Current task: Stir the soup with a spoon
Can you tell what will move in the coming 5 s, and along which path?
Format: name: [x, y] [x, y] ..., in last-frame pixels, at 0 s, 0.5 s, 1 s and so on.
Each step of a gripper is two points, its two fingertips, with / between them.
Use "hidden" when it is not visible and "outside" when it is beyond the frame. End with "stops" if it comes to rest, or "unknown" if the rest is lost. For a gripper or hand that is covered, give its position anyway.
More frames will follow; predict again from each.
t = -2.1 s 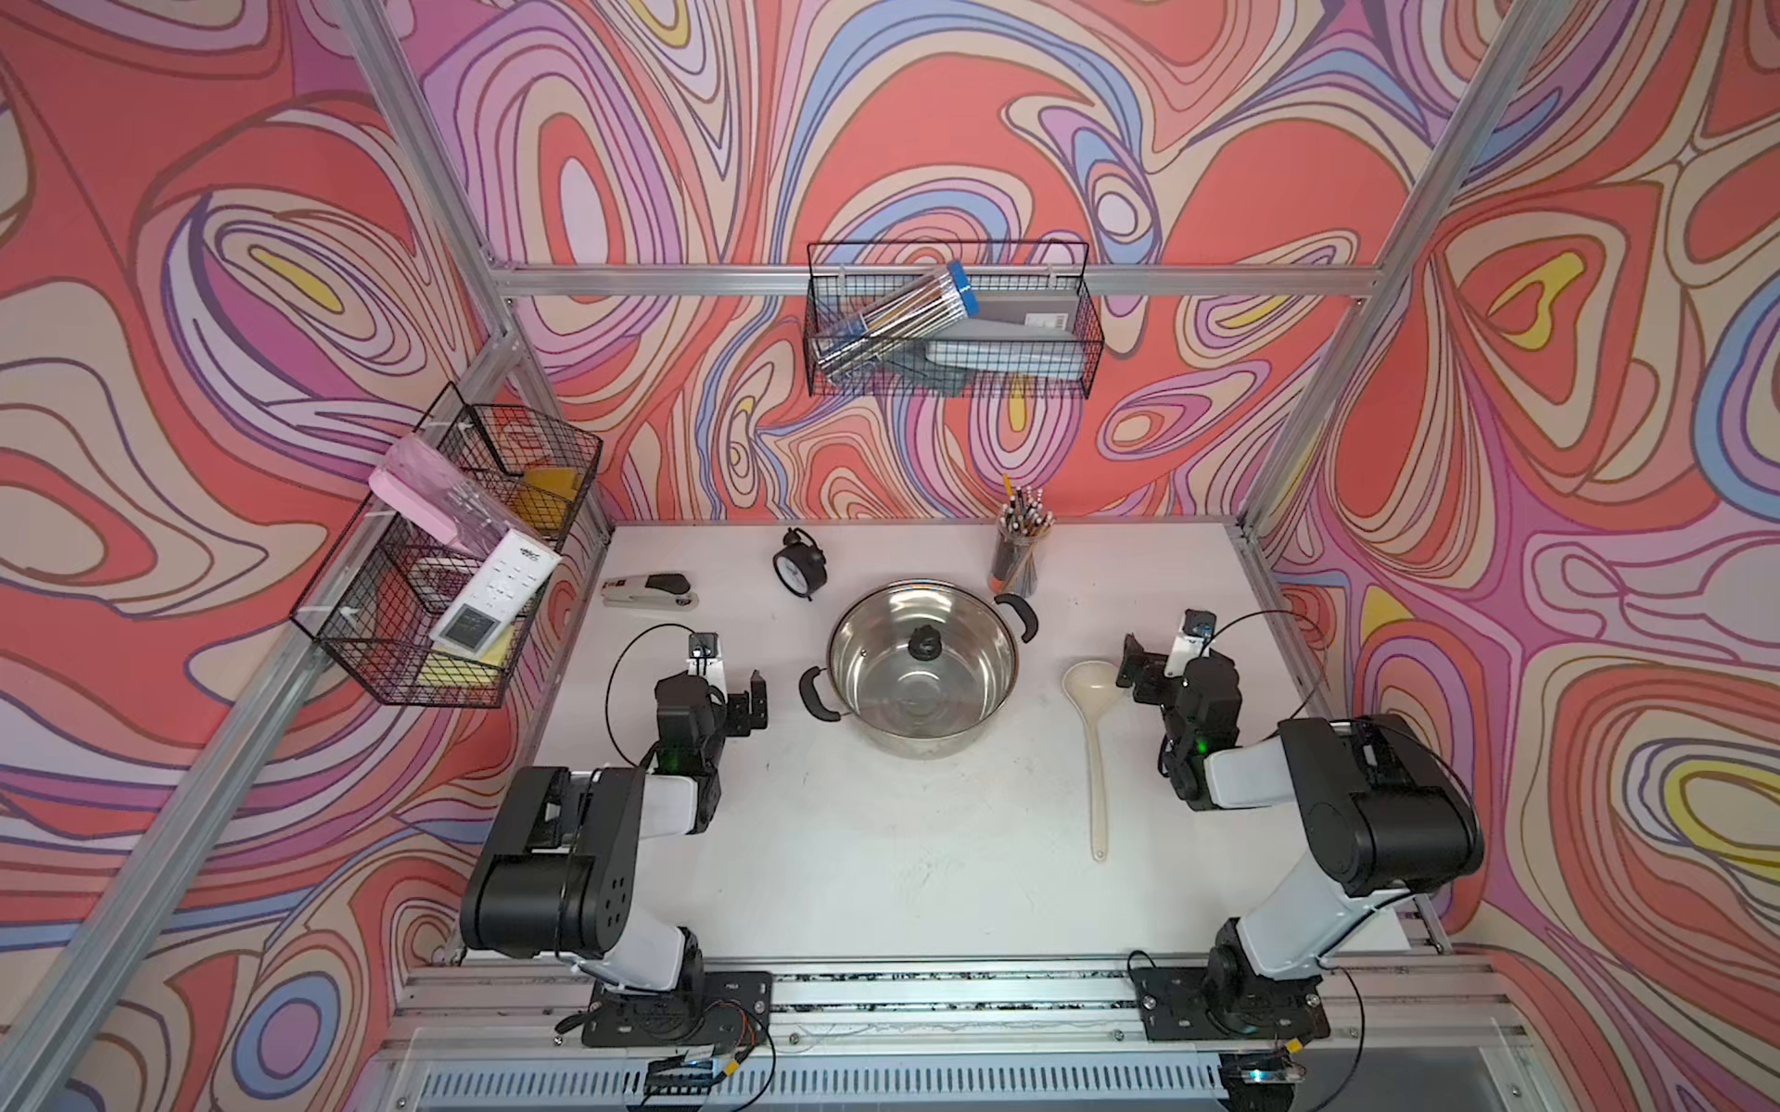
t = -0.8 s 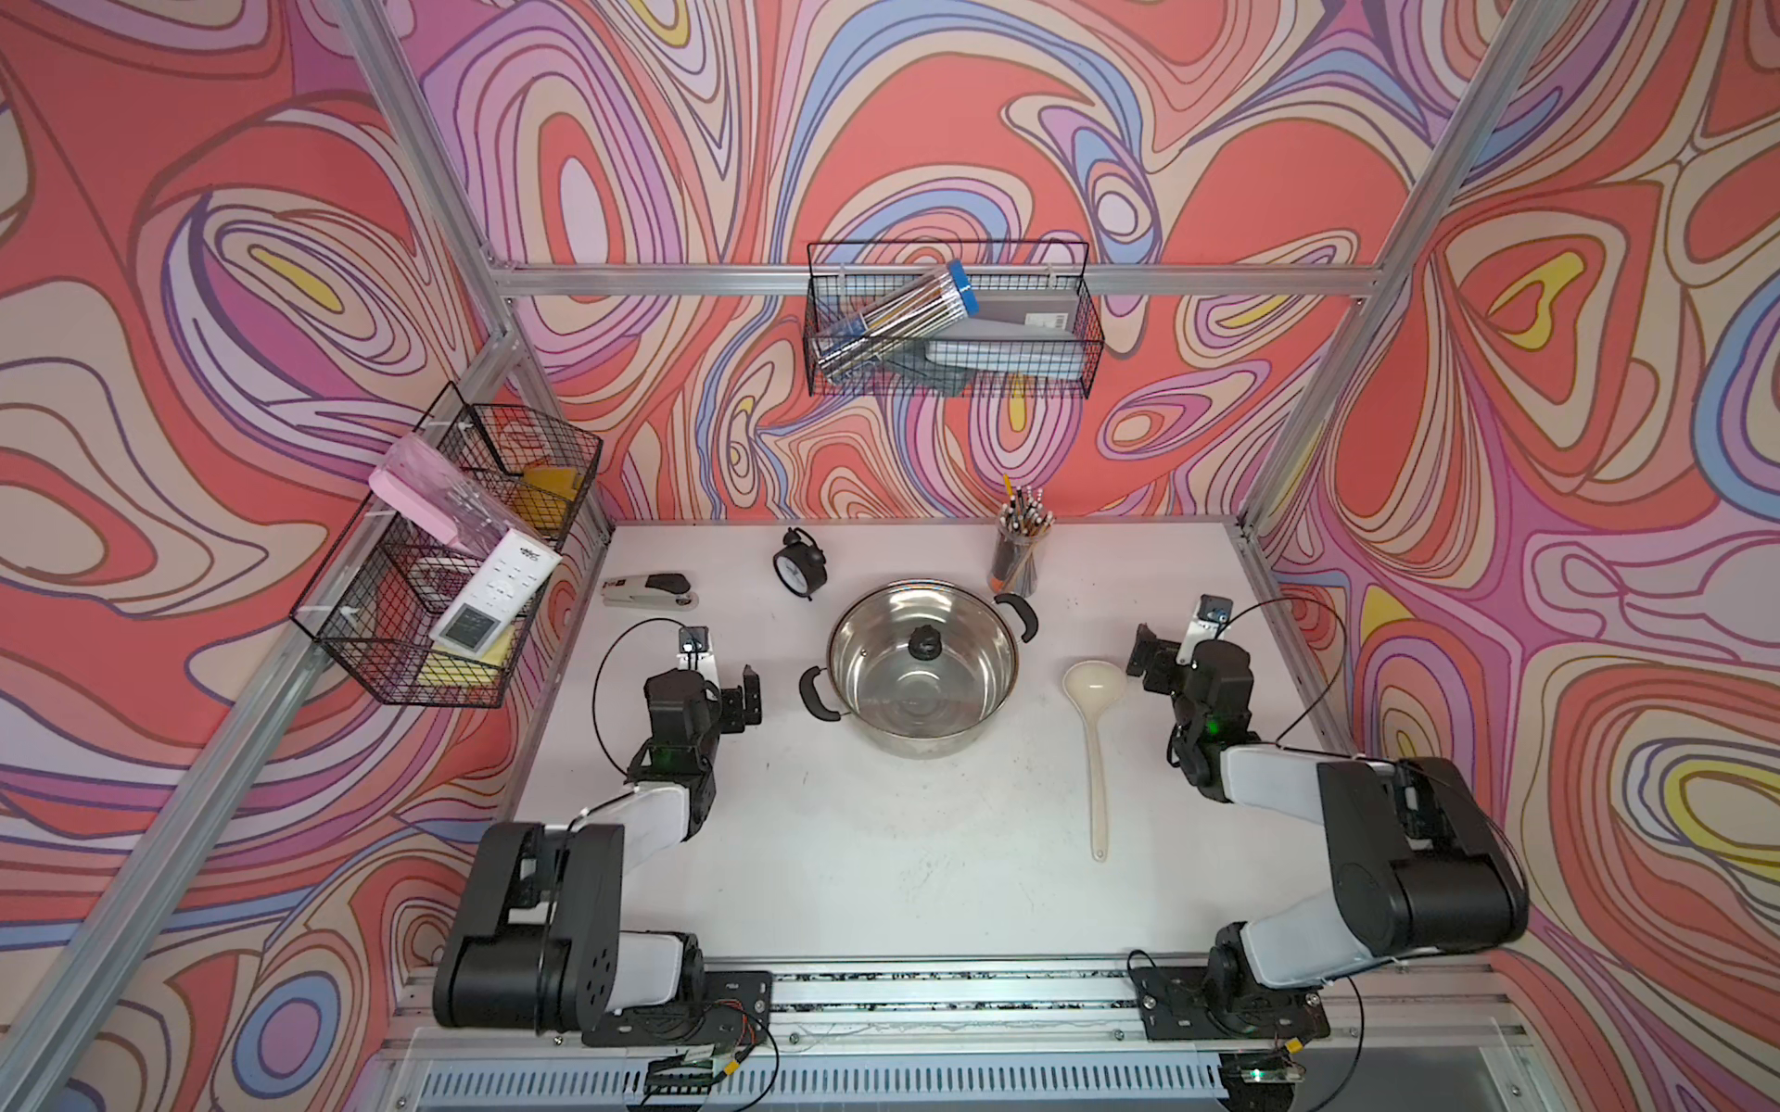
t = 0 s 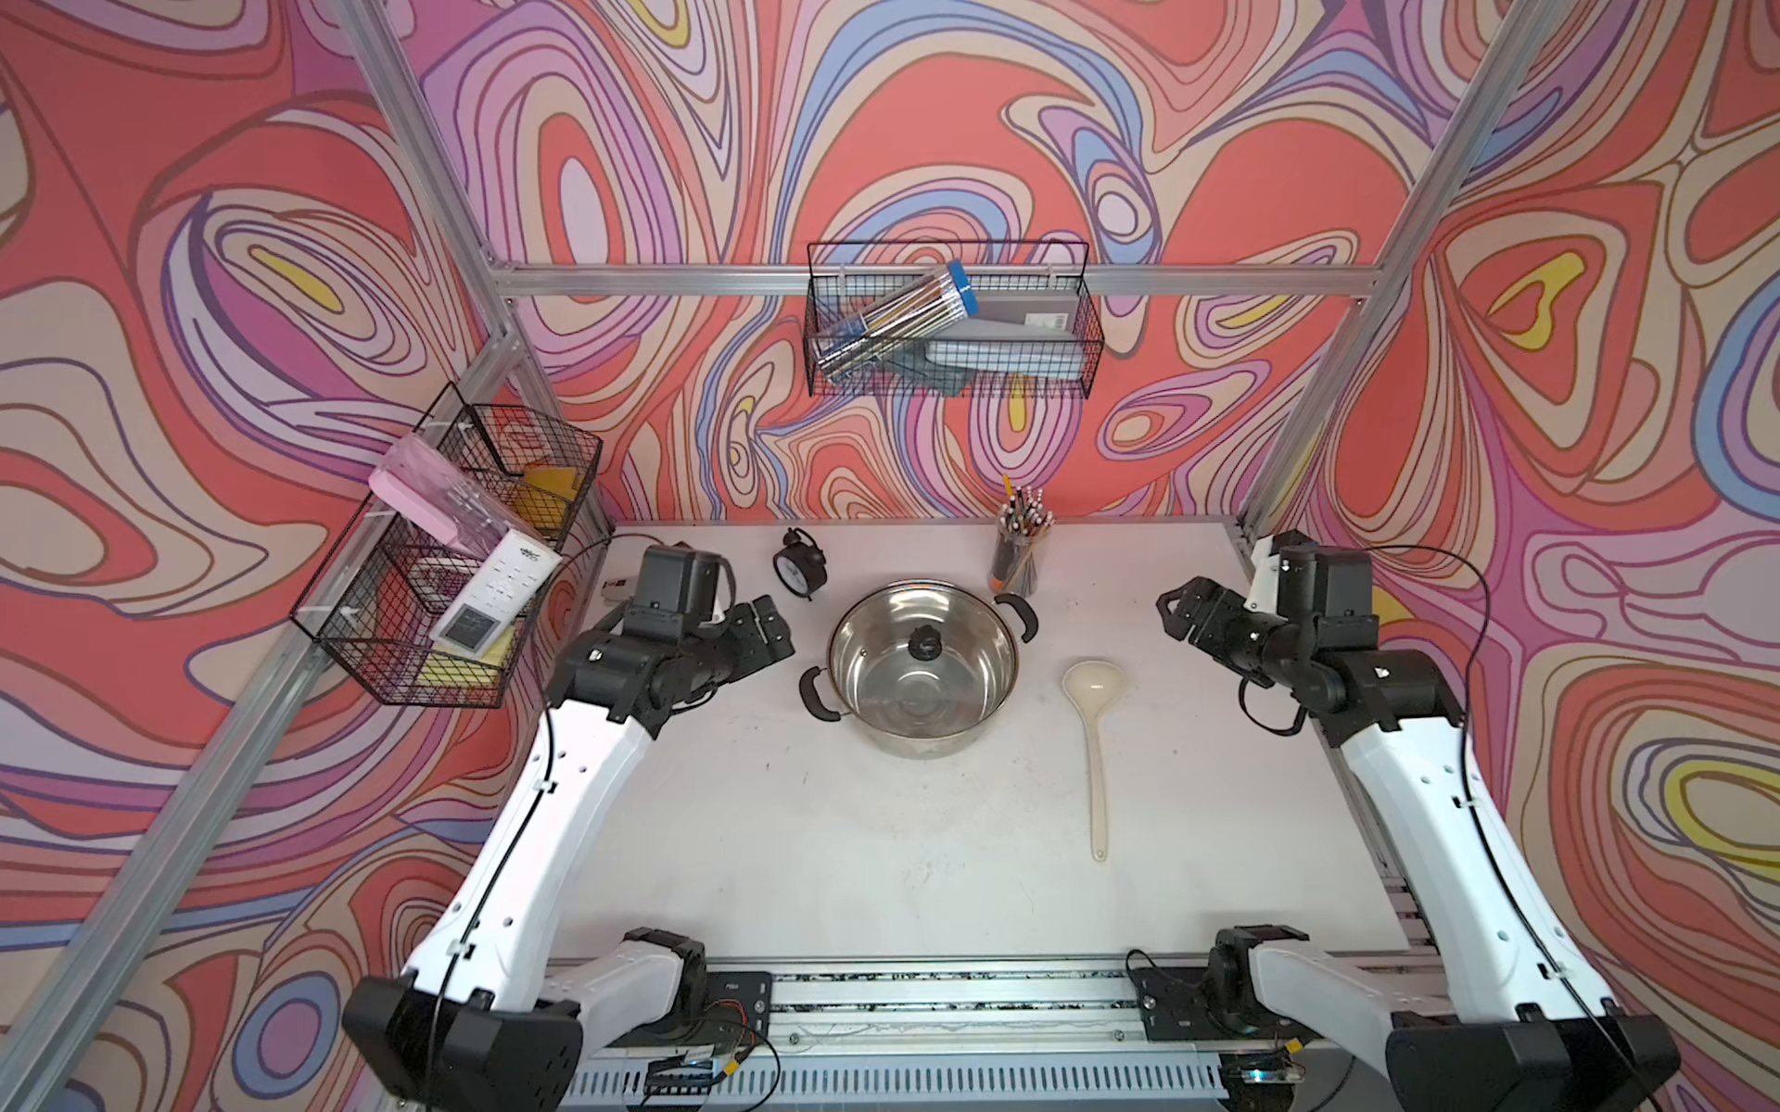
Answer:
glass pot lid: [923, 656] [923, 656] [923, 656] [923, 656] [923, 655] [910, 636] [849, 626] [738, 732] [690, 761] stops
robot's left gripper: [723, 660]/[786, 629] [878, 636]/[930, 633] [898, 638]/[943, 641] [903, 649]/[946, 652] [911, 650]/[945, 653] [917, 644]/[932, 646] [804, 593]/[827, 590] [686, 733]/[711, 725] [680, 754]/[701, 744] [684, 746]/[704, 736] [656, 734]/[710, 704]
robot's right gripper: [1163, 602]/[1219, 635] [1172, 637]/[1230, 671] [1172, 646]/[1232, 682] [1169, 645]/[1228, 681] [1169, 645]/[1228, 681] [1169, 644]/[1228, 681] [1155, 628]/[1211, 665] [1124, 619]/[1178, 654] [1112, 671]/[1167, 705] [1103, 735]/[1161, 769] [1092, 757]/[1131, 775]

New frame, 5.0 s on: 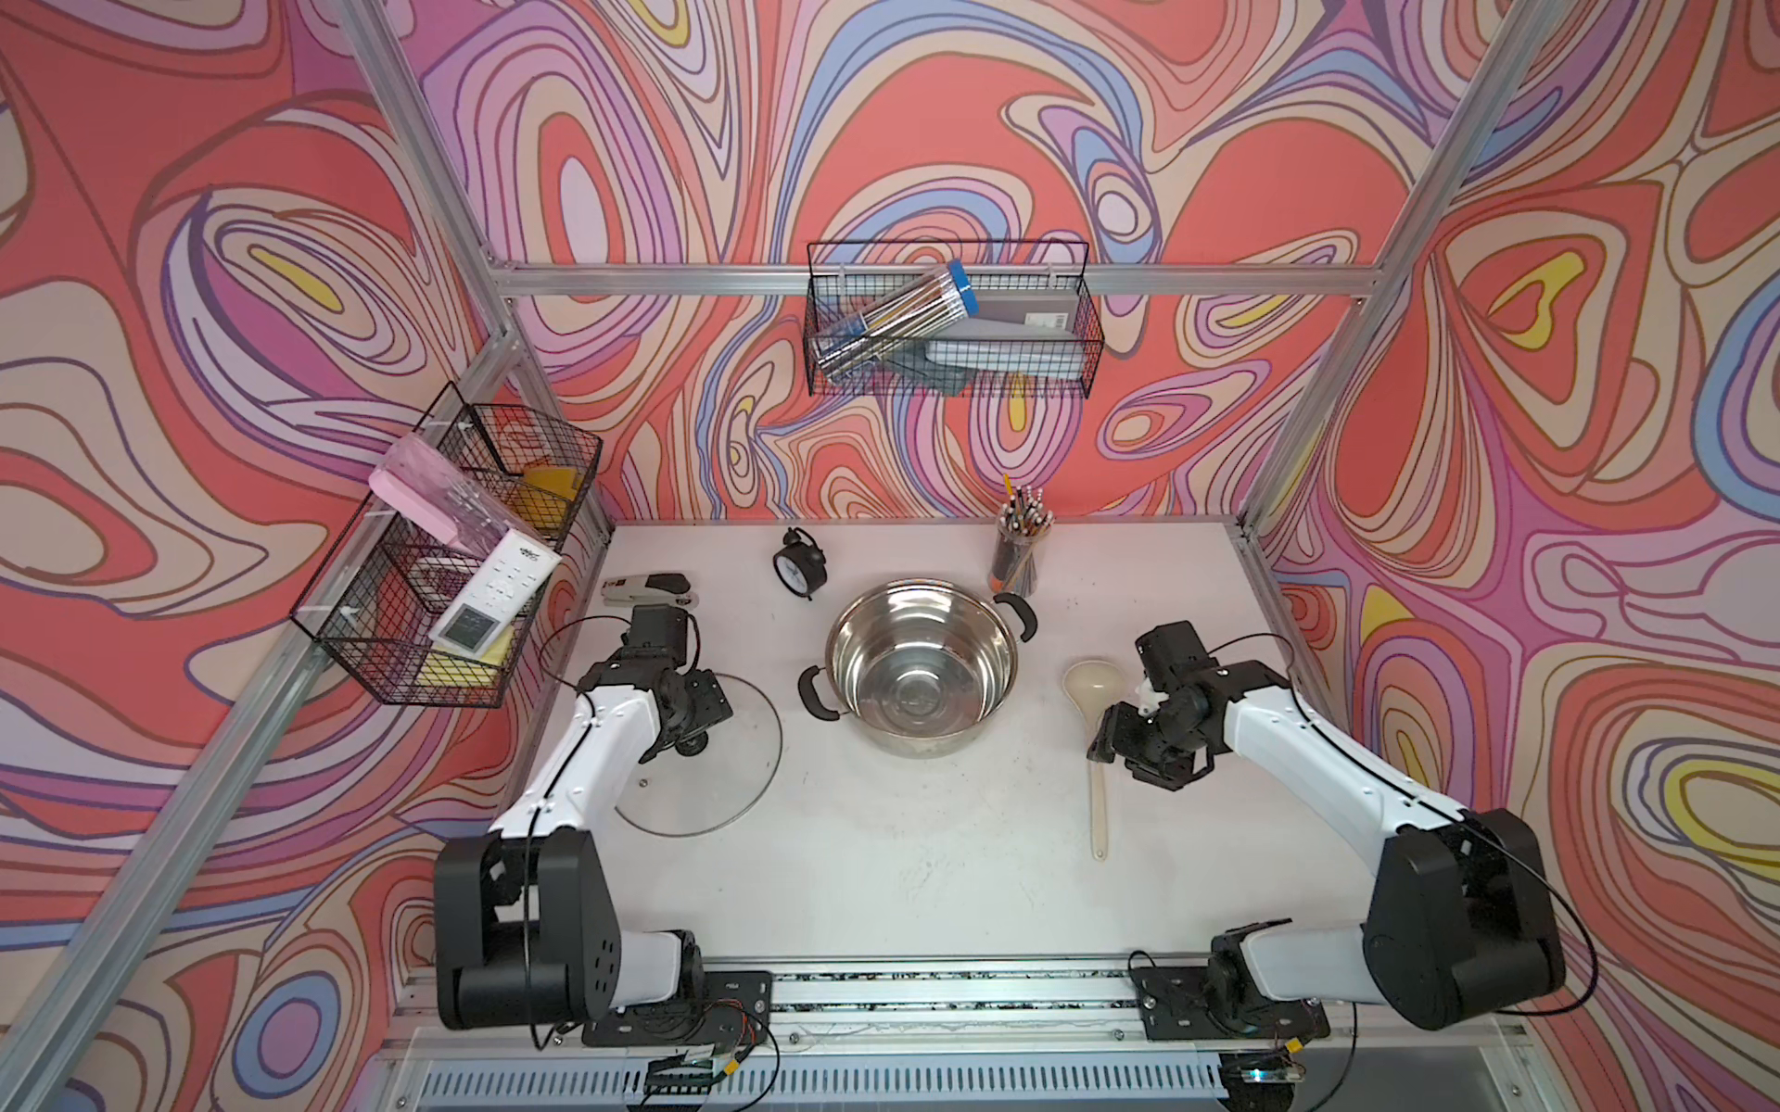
cream ladle spoon: [1093, 751] [1093, 751] [1093, 751] [1097, 740] [1106, 632] [1049, 533] [1012, 520] [1007, 517] [1004, 520] [970, 532] [899, 612]
robot's left gripper: [658, 738]/[712, 709] [668, 732]/[723, 691] [776, 717]/[835, 682] [837, 680]/[894, 652] [896, 624]/[939, 605] [937, 602]/[971, 590] [943, 603]/[975, 593] [956, 606]/[974, 599] [958, 602]/[964, 599] [944, 610]/[947, 608] [855, 676]/[860, 676]
robot's right gripper: [1092, 756]/[1134, 775] [1090, 767]/[1114, 777] [1085, 772]/[1107, 780] [1087, 773]/[1099, 777] [1092, 641]/[1103, 648] [1017, 548]/[1024, 560] [976, 538]/[983, 550] [970, 534]/[976, 547] [972, 541]/[978, 553] [962, 532]/[986, 573] [1019, 479]/[1082, 513]

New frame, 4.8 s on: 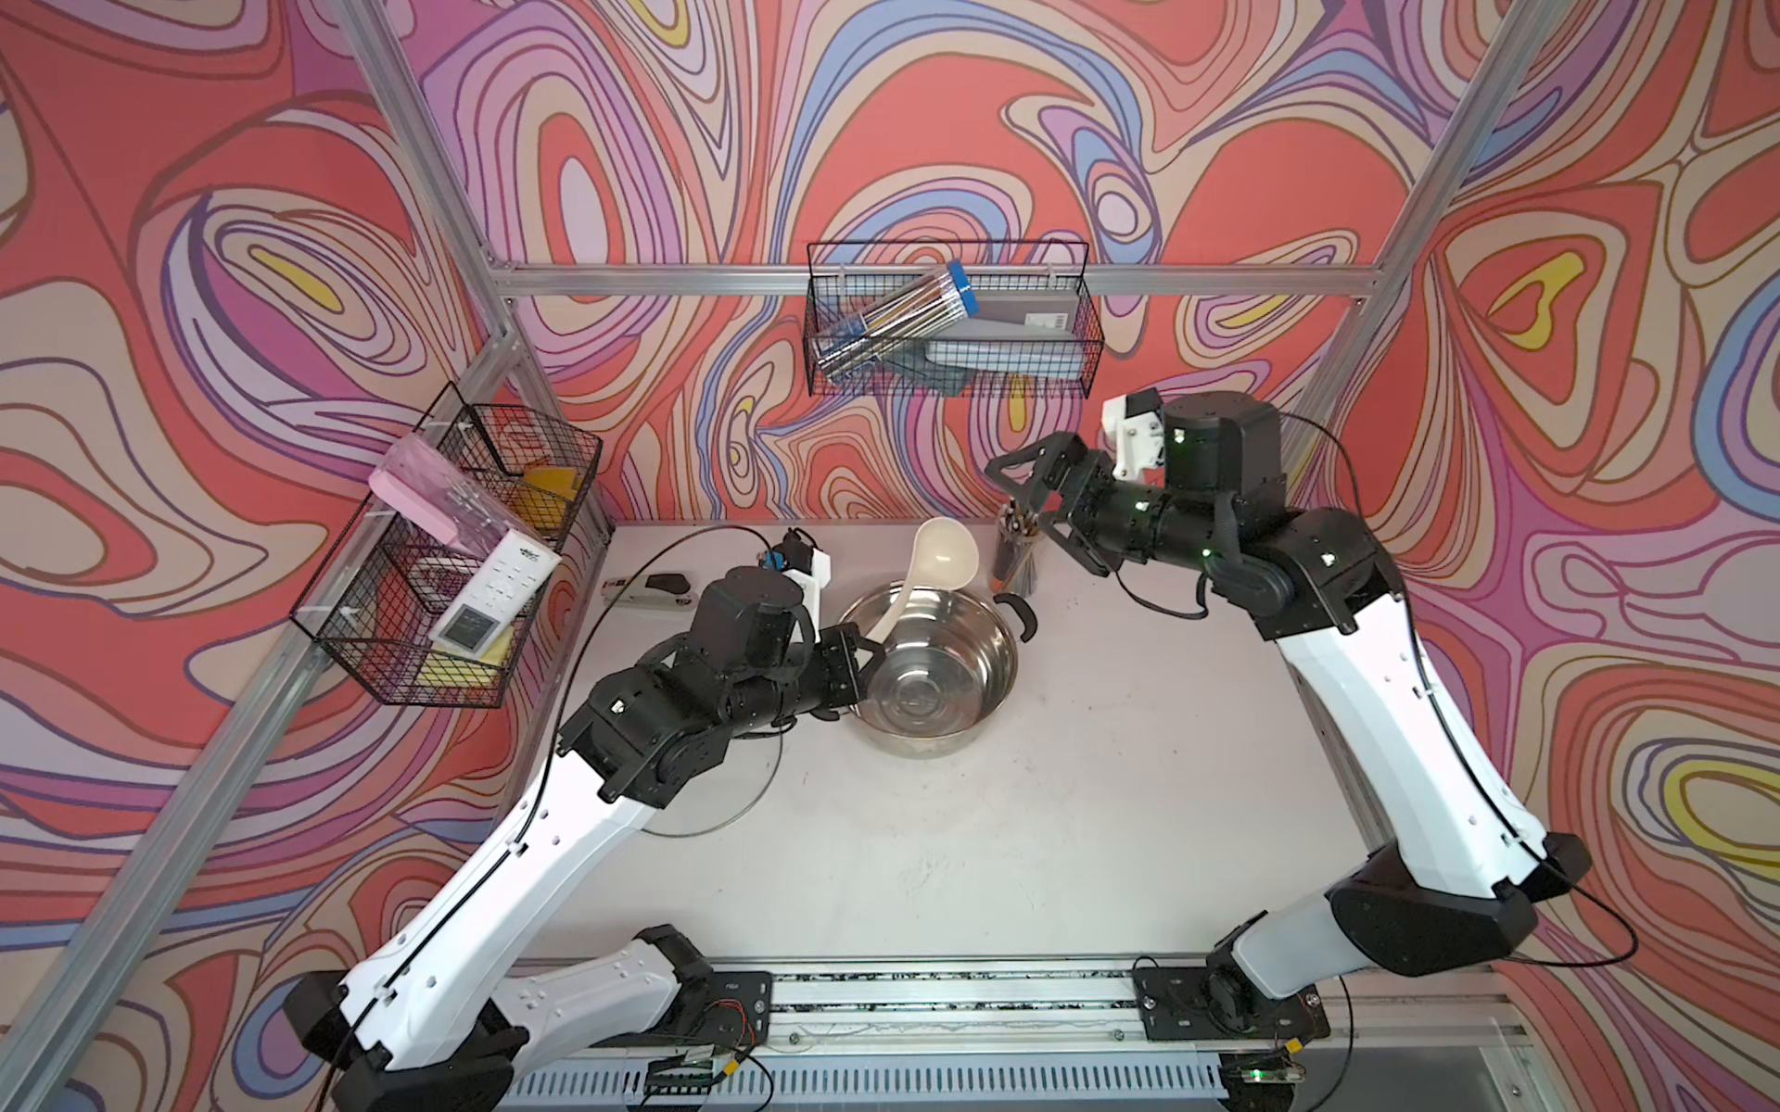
cream ladle spoon: [918, 584] [870, 655] [883, 647] [897, 641] [923, 646] [922, 678] [902, 688] [894, 664] [923, 642] [921, 684] [896, 673]
robot's left gripper: [879, 655]/[883, 654] [833, 694]/[838, 695] [853, 677]/[858, 678] [866, 668]/[871, 670] [907, 659]/[912, 660] [911, 712]/[916, 713] [858, 724]/[864, 726] [863, 677]/[868, 678] [904, 666]/[909, 667] [905, 713]/[910, 714] [862, 706]/[868, 708]
robot's right gripper: [992, 470]/[1039, 521] [1015, 611]/[1095, 606] [969, 686]/[1044, 663] [1003, 672]/[1083, 651] [1016, 669]/[1098, 654] [1018, 664]/[1101, 649] [992, 664]/[1072, 648] [988, 663]/[1068, 647] [997, 686]/[1075, 664] [989, 712]/[1059, 682] [973, 710]/[1040, 678]

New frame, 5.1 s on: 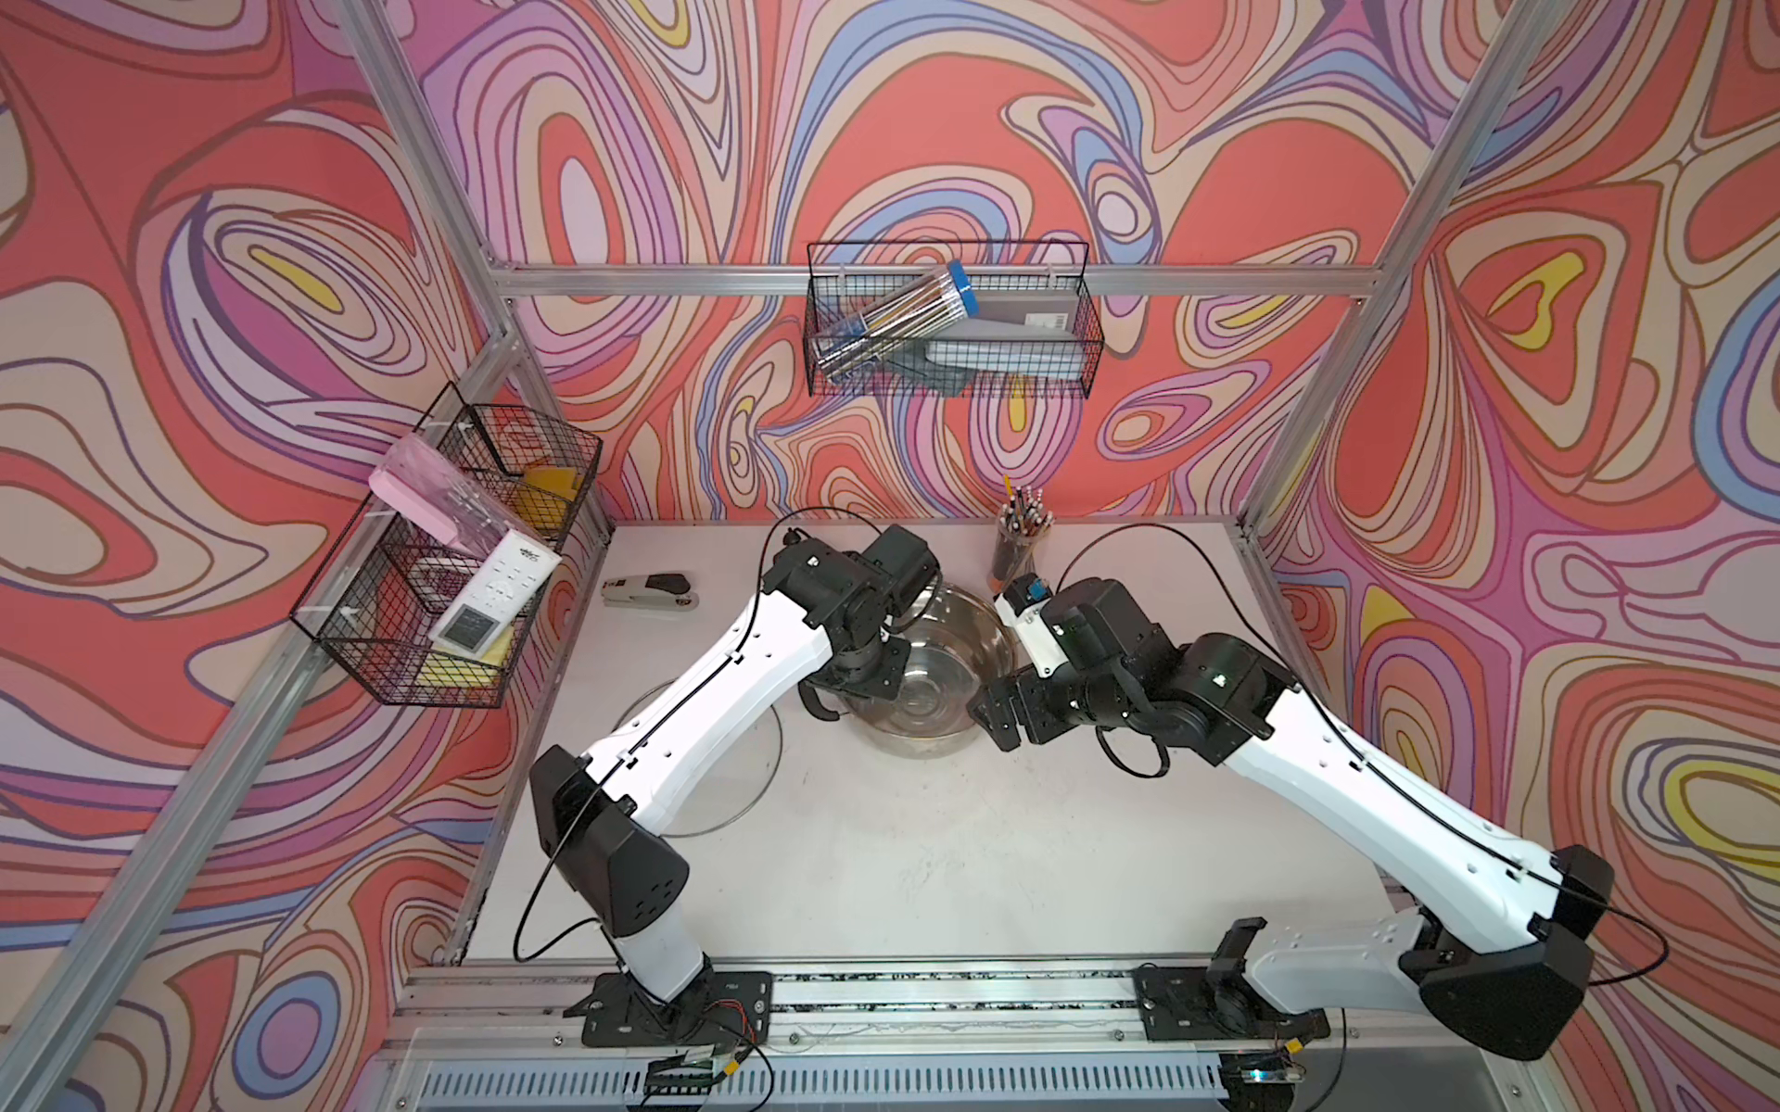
cream ladle spoon: [887, 664] [921, 637] [940, 688] [902, 686] [898, 653] [938, 651] [942, 685] [899, 679] [903, 648] [945, 646] [929, 694]
robot's left gripper: [859, 686]/[864, 687] [903, 658]/[908, 659] [913, 708]/[918, 709] [865, 715]/[870, 717] [861, 666]/[866, 668] [916, 654]/[921, 656] [916, 708]/[921, 710] [867, 715]/[871, 717] [872, 661]/[877, 663] [927, 663]/[932, 664] [903, 721]/[909, 723]

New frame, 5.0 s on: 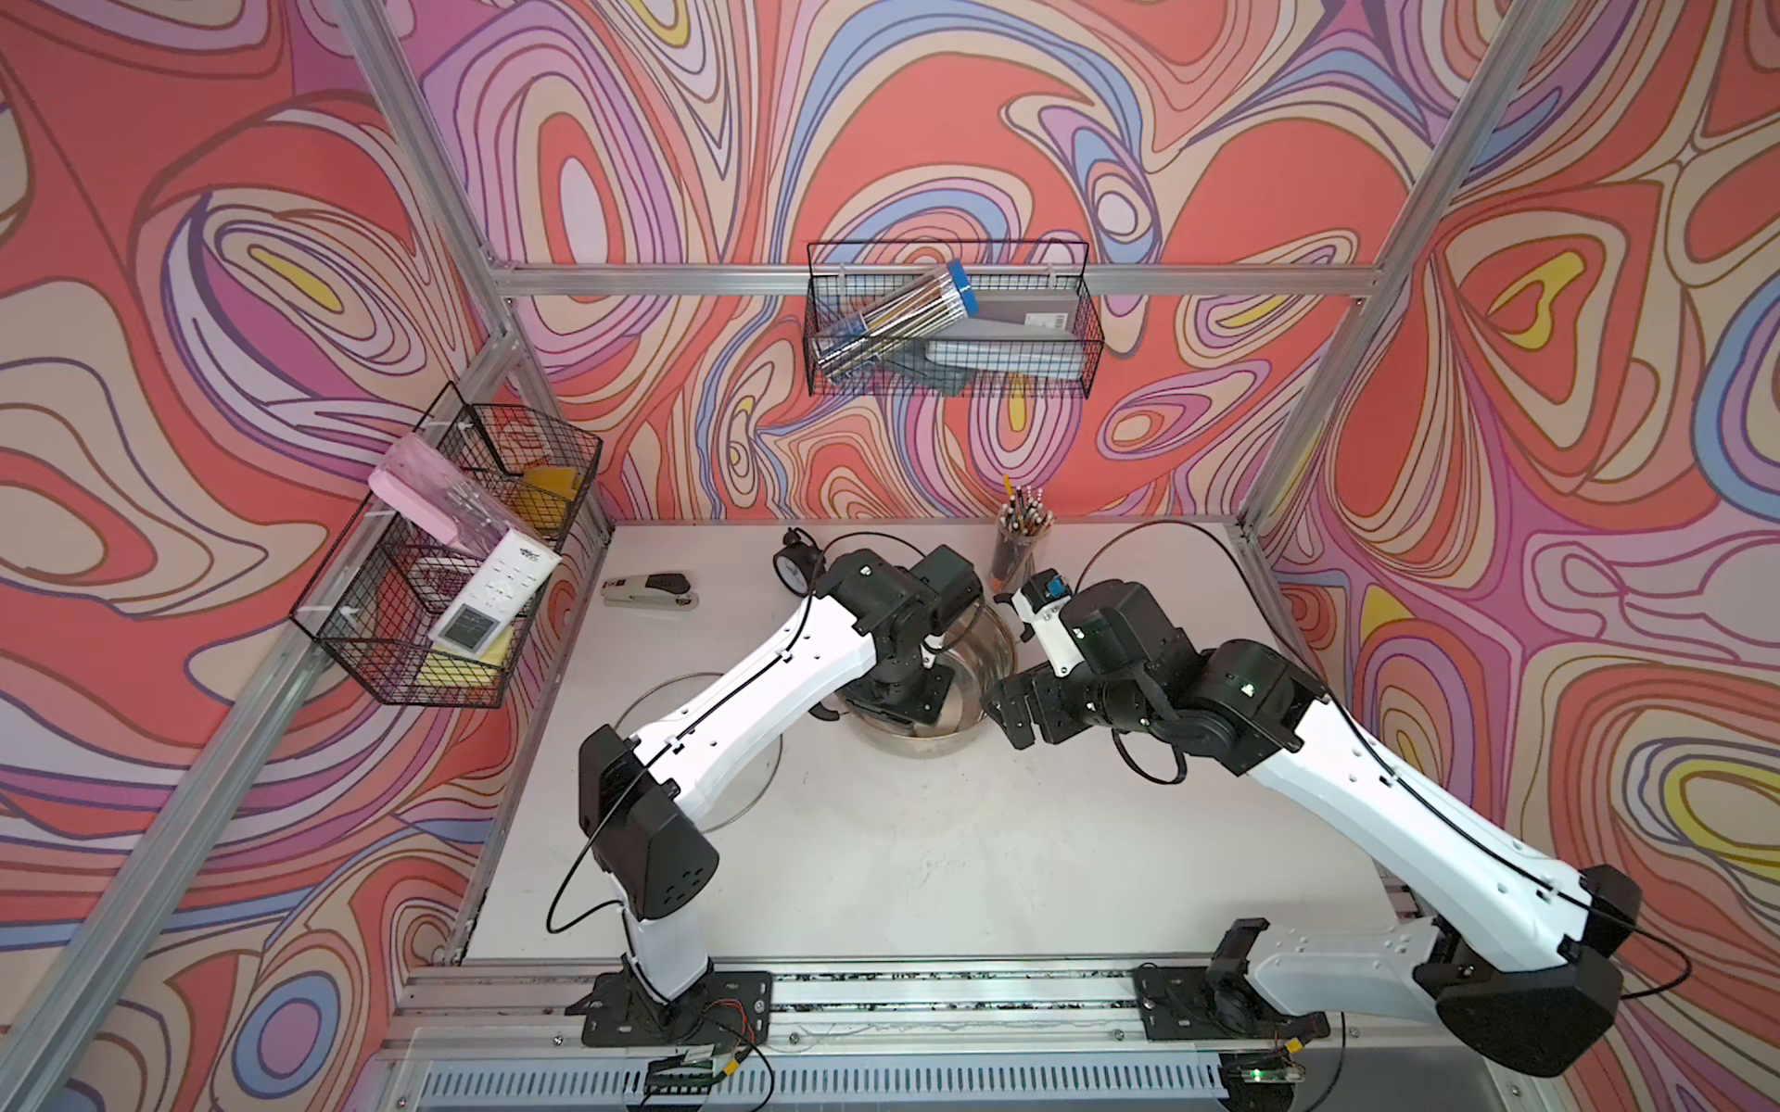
cream ladle spoon: [932, 695] [893, 673] [929, 639] [952, 678] [912, 694] [909, 663] [942, 656] [932, 691] [900, 672] [912, 646] [948, 661]
robot's left gripper: [906, 721]/[911, 722] [866, 693]/[871, 694] [905, 657]/[910, 658] [938, 702]/[942, 703] [880, 722]/[886, 723] [874, 681]/[878, 683] [919, 674]/[924, 676] [904, 717]/[909, 719] [857, 706]/[862, 708] [881, 659]/[886, 661] [929, 675]/[934, 677]

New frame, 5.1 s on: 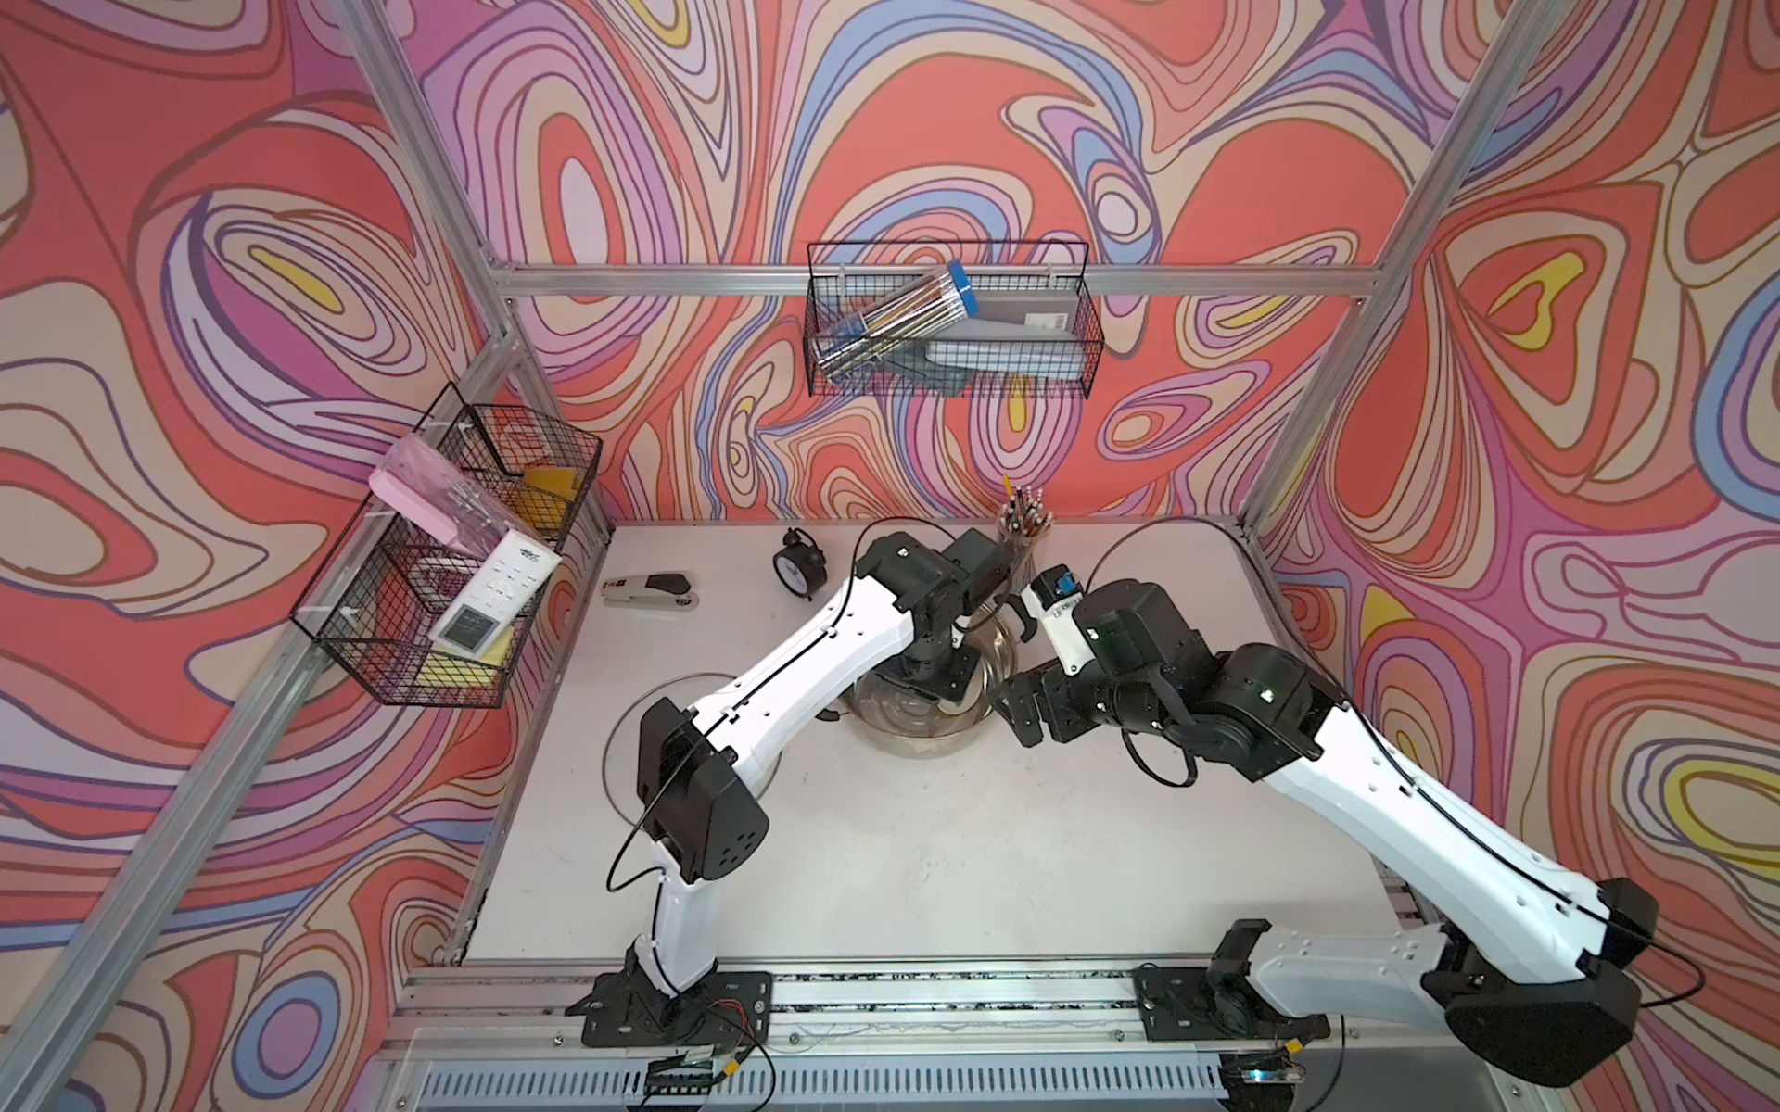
cream ladle spoon: [957, 673] [909, 695] [884, 645] [929, 639] [936, 666] [909, 670] [895, 635] [917, 650] [934, 687] [896, 662] [907, 628]
robot's left gripper: [929, 696]/[934, 698] [879, 713]/[885, 714] [854, 669]/[859, 671] [912, 655]/[917, 656] [920, 695]/[925, 697] [872, 700]/[877, 701] [871, 658]/[876, 659] [926, 661]/[931, 662] [908, 708]/[913, 710] [858, 675]/[863, 677] [901, 649]/[906, 650]

